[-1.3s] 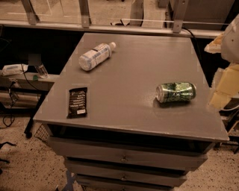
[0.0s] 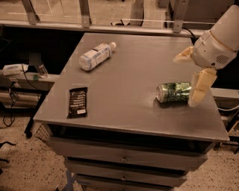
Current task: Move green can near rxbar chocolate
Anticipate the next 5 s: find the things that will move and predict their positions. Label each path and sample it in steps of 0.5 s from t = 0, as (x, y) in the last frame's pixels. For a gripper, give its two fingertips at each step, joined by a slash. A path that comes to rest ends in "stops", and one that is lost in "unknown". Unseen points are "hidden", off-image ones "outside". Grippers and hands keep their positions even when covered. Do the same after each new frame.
green can: (176, 92) (176, 92) (176, 92) (175, 91) (175, 88) (175, 85) (165, 82) (146, 81) (124, 85) (115, 87) (106, 93)
robot gripper with yellow fingers: (192, 105)/(174, 60) (186, 110)/(168, 70) (180, 108)/(167, 78) (175, 102)/(168, 83) (175, 99)/(167, 79) (175, 96)/(167, 76) (164, 93)/(156, 74) (147, 92)/(137, 73) (125, 96)/(115, 76) (116, 98)/(106, 79) (108, 103)/(99, 84)

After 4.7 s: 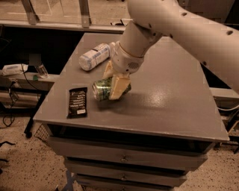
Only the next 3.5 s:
green can: (112, 88) (106, 94) (106, 95) stops
robot gripper with yellow fingers: (113, 99)/(103, 79) (107, 104)/(98, 84) (107, 104)/(98, 85) (107, 104)/(98, 85) (108, 108)/(96, 81) (114, 110)/(99, 74) (127, 105)/(112, 64) (136, 101)/(121, 57)

